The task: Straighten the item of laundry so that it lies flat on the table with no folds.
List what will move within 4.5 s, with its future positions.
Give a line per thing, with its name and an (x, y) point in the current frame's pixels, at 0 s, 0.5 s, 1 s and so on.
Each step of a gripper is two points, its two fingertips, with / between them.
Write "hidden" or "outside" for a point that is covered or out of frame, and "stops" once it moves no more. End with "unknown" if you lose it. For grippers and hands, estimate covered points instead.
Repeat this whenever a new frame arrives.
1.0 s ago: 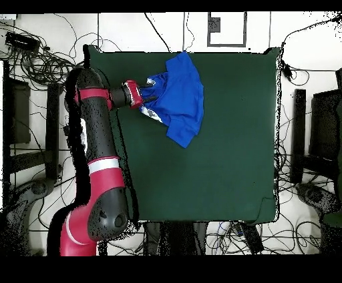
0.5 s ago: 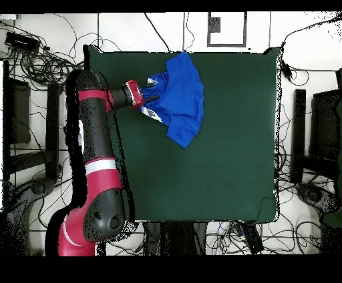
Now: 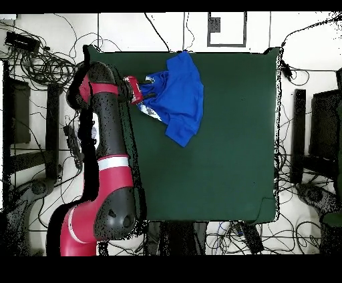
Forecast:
blue T-shirt: (177, 99) (176, 97) (173, 92) (173, 92) (171, 92) (164, 92) (153, 92) (149, 93) stops
gripper: (150, 82)/(154, 91) (147, 73)/(151, 82) (140, 67)/(147, 74) (141, 65)/(147, 73) (145, 62)/(148, 72) (138, 65)/(141, 75) (116, 74)/(120, 84) (108, 82)/(115, 90) (102, 94)/(109, 100) (110, 92)/(116, 99)

